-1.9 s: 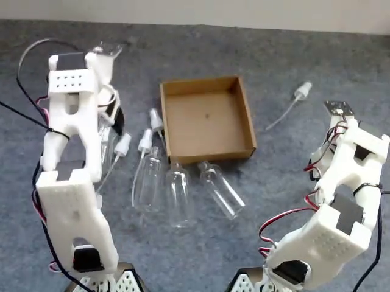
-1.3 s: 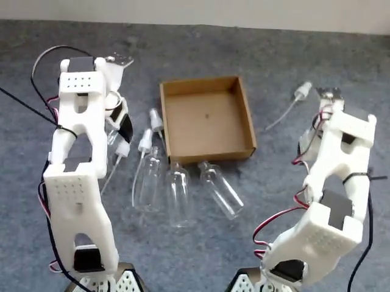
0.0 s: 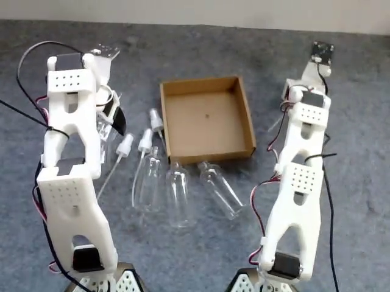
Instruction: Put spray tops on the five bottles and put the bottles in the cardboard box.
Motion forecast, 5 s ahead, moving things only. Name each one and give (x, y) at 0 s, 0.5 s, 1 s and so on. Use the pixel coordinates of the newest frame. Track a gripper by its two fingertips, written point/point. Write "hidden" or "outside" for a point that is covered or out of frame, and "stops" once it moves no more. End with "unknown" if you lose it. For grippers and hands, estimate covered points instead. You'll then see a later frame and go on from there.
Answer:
white spray top with tube: (293, 104) (303, 119) (312, 134) (322, 148) hidden hidden hidden (318, 182) stops
white spray top with tube: (116, 162) (116, 162) (116, 161) (116, 161) (110, 165) stops
white spray top with tube: hidden hidden hidden (88, 218) (89, 218) (90, 218) (90, 218) (90, 218) (90, 219) (71, 204) (58, 177)
clear plastic bottle: (104, 143) (109, 146) (115, 149) (120, 152) (128, 148) stops
left gripper: (93, 139)/(123, 136) (97, 147)/(126, 147) (101, 155)/(129, 159) (105, 163)/(132, 171) (111, 153)/(138, 157) (107, 135)/(134, 138) (93, 169)/(116, 174) (77, 216)/(94, 223) (75, 235)/(87, 243) (59, 222)/(70, 230) (48, 201)/(59, 207)
right gripper: (288, 94)/(311, 91) (290, 110)/(311, 107) (292, 127)/(311, 123) (295, 144)/(311, 139) (298, 157)/(313, 154) (300, 161)/(317, 159) (271, 170)/(290, 164) (233, 182)/(256, 170) (214, 189)/(237, 175) (209, 190)/(230, 177) (204, 189)/(226, 178)

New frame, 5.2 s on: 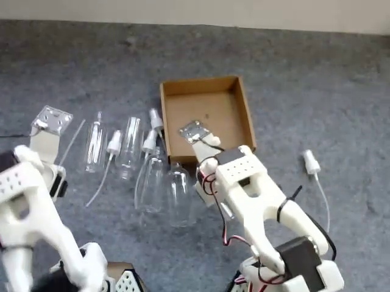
white spray top with tube: (318, 182) hidden (318, 182) (318, 182) (318, 182) (314, 182) hidden hidden (262, 180) (230, 204) (232, 205)
white spray top with tube: (58, 167) (67, 180) (66, 185) hidden hidden hidden hidden hidden hidden (48, 189) (48, 189)
clear plastic bottle: (218, 192) (253, 184) (313, 177) (340, 174) (341, 174) (335, 177) stops
left gripper: (49, 192)/(61, 197) (57, 196)/(74, 201) (55, 194)/(80, 197) (51, 192)/(80, 195) (51, 192)/(80, 195) (51, 192)/(80, 195) (51, 192)/(80, 195) (51, 192)/(80, 195) (48, 184)/(77, 187) (60, 161)/(88, 163) (132, 152)/(155, 162)
right gripper: (202, 189)/(224, 178) (239, 185)/(262, 177) (300, 184)/(323, 182) (326, 180)/(350, 180) (329, 176)/(352, 177) (310, 156)/(335, 157) (296, 159)/(317, 159) (288, 166)/(305, 166) (256, 160)/(271, 158) (214, 178)/(230, 176) (214, 178)/(237, 174)

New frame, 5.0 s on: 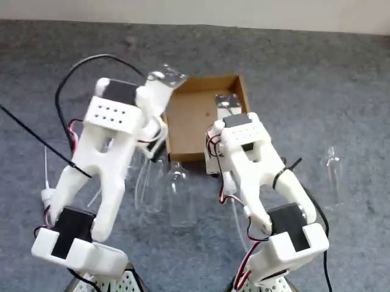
white spray top with tube: (232, 205) (233, 205) (233, 205) (232, 205) (220, 203) (192, 193) (141, 156) (103, 123) (85, 107) (72, 109) (77, 114)
clear plastic bottle: (334, 178) (334, 178) (334, 178) (334, 178) (333, 177) (323, 169) (272, 142) (223, 141) (183, 168) (163, 176) (163, 176)
left gripper: (132, 152)/(155, 162) (166, 163)/(189, 174) (200, 175)/(224, 185) (218, 182)/(237, 191) (217, 184)/(228, 189) (195, 173)/(208, 179) (130, 130)/(150, 131) (78, 99)/(103, 92) (49, 93)/(74, 76) (35, 99)/(60, 81) (42, 104)/(69, 87)
right gripper: (214, 178)/(237, 174) (256, 178)/(279, 176) (298, 178)/(322, 178) (322, 178)/(347, 179) (316, 181)/(344, 178) (304, 177)/(331, 168) (256, 151)/(282, 138) (211, 149)/(234, 133) (172, 177)/(194, 155) (152, 188)/(175, 158) (152, 188)/(175, 158)

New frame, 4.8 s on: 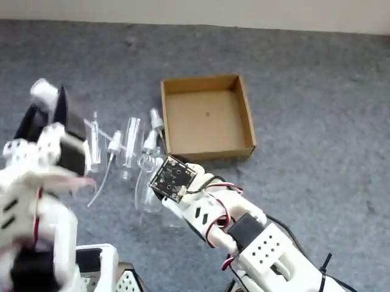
white spray top with tube: (72, 111) (85, 120) (107, 120) (147, 137) (151, 141) (154, 144) (176, 124) (195, 91) (186, 71) (171, 85) (185, 98)
clear plastic bottle: (163, 176) (163, 176) (163, 176) (170, 174) (174, 163) (171, 162) (185, 143) (199, 115) (190, 99) (177, 113) (190, 128)
left gripper: (37, 102)/(63, 86) (50, 106)/(77, 89) (77, 104)/(107, 94) (130, 123)/(154, 120) (133, 126)/(157, 121) (136, 126)/(160, 125) (143, 131)/(170, 132) (149, 137)/(177, 139) (150, 136)/(183, 149) (152, 133)/(191, 162) (157, 134)/(196, 170)
right gripper: (152, 188)/(175, 158) (152, 188)/(175, 158) (152, 188)/(175, 158) (158, 188)/(180, 161) (155, 172)/(182, 151) (158, 169)/(182, 148) (170, 147)/(197, 131) (179, 114)/(211, 103) (169, 99)/(204, 87) (157, 117)/(190, 103) (165, 125)/(202, 113)

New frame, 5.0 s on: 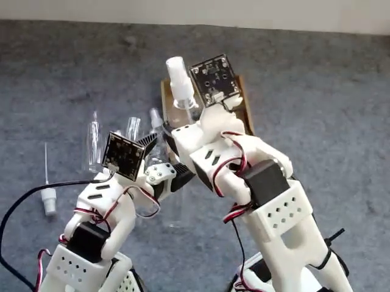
white spray top with tube: (185, 98) (182, 67) (180, 44) (176, 52) (174, 59) (178, 64) (182, 68) (185, 71) stops
clear plastic bottle: (190, 128) (186, 93) (182, 66) (179, 73) (177, 80) (180, 83) (183, 87) (185, 90) stops
left gripper: (157, 134)/(196, 170) (144, 131)/(169, 148) (134, 129)/(147, 131) (134, 129)/(147, 130) (134, 129)/(147, 130) (134, 129)/(147, 130) (134, 129)/(147, 130) (134, 128)/(147, 130) (133, 126)/(146, 128) (132, 124)/(145, 125) (109, 130)/(125, 131)
right gripper: (165, 125)/(202, 113) (167, 93)/(197, 84) (168, 68)/(193, 62) (164, 73)/(190, 68) (162, 78)/(188, 73) (165, 84)/(192, 77) (168, 89)/(195, 82) (171, 92)/(198, 85) (174, 89)/(202, 82) (177, 85)/(205, 78) (175, 102)/(202, 94)

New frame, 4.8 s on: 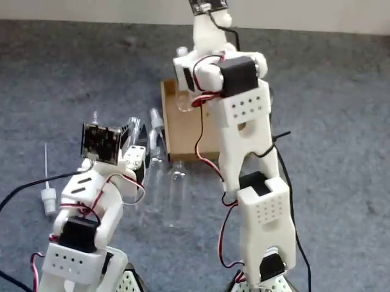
white spray top with tube: hidden hidden (108, 162) (108, 162) (108, 162) (108, 162) (108, 162) (108, 162) (106, 161) (101, 159) (99, 160)
white spray top with tube: (48, 189) (48, 189) (48, 189) (48, 189) (48, 189) (69, 185) (85, 183) (85, 183) hidden (47, 191) (43, 193)
clear plastic bottle: (177, 195) (177, 195) (177, 195) (194, 195) (250, 186) (280, 188) (284, 191) stops
left gripper: (132, 122)/(144, 124) (76, 142)/(97, 142) (20, 162)/(49, 159) (14, 175)/(45, 173) (14, 199)/(30, 199) (44, 199)/(55, 200) (59, 187)/(68, 190) (67, 185)/(73, 195) (76, 195)/(83, 208) (59, 198)/(69, 209) (49, 196)/(57, 207)
right gripper: (179, 83)/(207, 76) (168, 129)/(194, 120) (156, 175)/(181, 165) (179, 191)/(200, 183) (232, 180)/(256, 177) (265, 181)/(290, 180) (270, 185)/(295, 185) stops

